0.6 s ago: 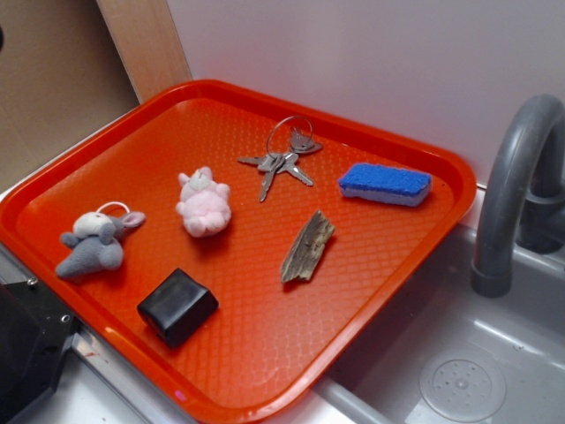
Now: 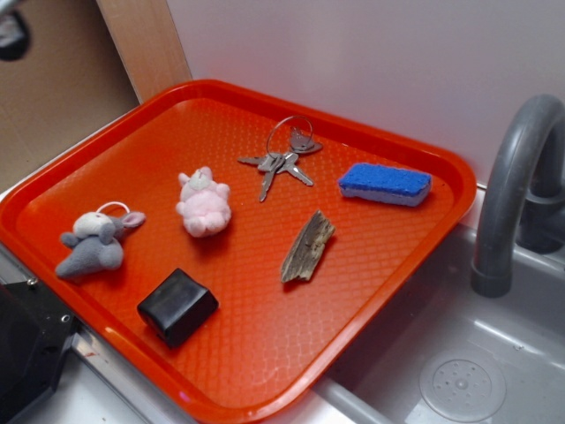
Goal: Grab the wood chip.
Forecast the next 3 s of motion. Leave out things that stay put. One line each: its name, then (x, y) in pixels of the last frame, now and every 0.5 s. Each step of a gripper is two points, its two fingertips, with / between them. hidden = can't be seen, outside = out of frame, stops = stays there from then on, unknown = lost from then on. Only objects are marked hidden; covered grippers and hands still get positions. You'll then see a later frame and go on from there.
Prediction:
wood chip: (307, 247) (307, 247) (307, 247) (307, 247) (275, 211) (191, 119) (141, 64)
robot's right gripper: outside/(11, 42) (121, 60)/(186, 65) (248, 164)/(317, 178) (296, 233)/(360, 250) (307, 244)/(342, 257) (248, 148)/(278, 168) (116, 5)/(145, 21)

